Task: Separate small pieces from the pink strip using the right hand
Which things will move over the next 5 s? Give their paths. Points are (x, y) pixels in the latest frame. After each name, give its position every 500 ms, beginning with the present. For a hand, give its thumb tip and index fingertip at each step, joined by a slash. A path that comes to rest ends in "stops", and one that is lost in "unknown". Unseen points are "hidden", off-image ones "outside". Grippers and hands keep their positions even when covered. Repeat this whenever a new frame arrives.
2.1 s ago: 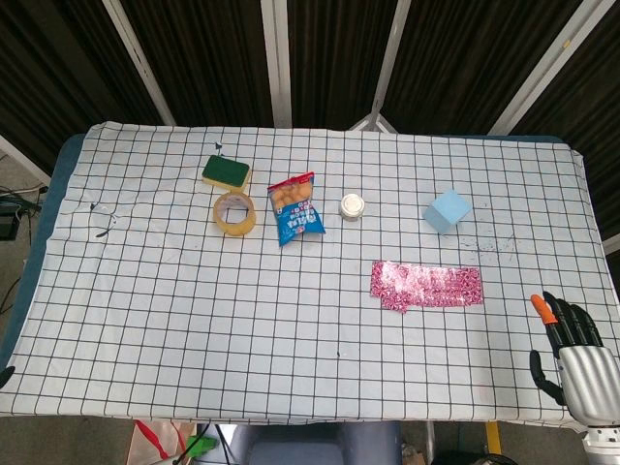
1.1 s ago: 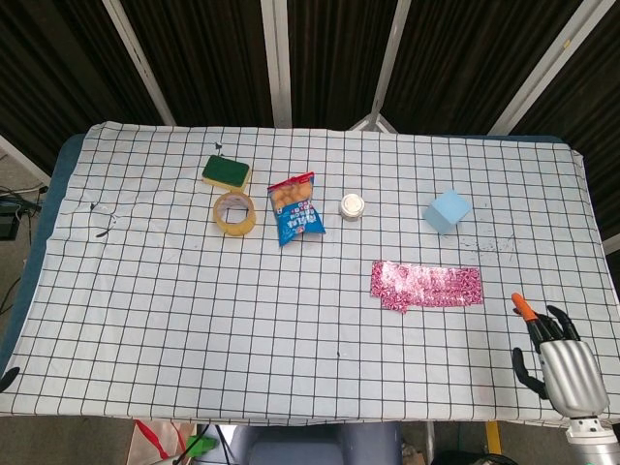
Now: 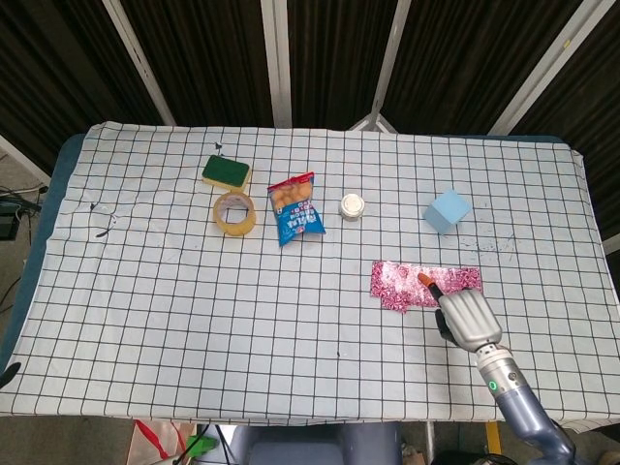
pink patterned card: (384, 279) (384, 279) (383, 279) (379, 282) (367, 286) (352, 288) (342, 292) stops
right robot hand: (439, 311)/(420, 275) (409, 305)/(392, 276) (402, 306)/(386, 279) (398, 308)/(382, 282) (386, 312)/(369, 286) (371, 315)/(354, 290) (368, 315)/(352, 288) (392, 303)/(377, 274) (404, 304)/(389, 277) (406, 308)/(391, 280) (403, 318)/(389, 291)

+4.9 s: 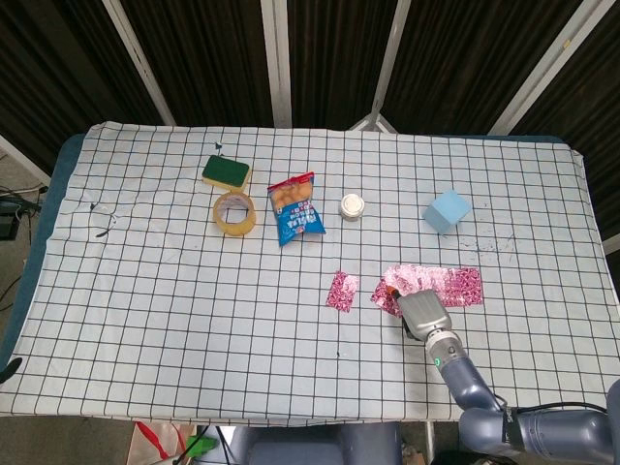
pink patterned card: (389, 292) (387, 302) (393, 316) (395, 319) (395, 320) (395, 320) (392, 321) (396, 340) (400, 350) stops
right robot hand: (403, 316)/(389, 289) (402, 325)/(387, 299) (410, 341)/(394, 314) (416, 352)/(399, 324) (418, 354)/(401, 325) (415, 344)/(399, 316) (412, 345)/(395, 317) (417, 365)/(398, 335) (417, 368)/(398, 337) (465, 358)/(457, 319) (513, 349)/(516, 302)

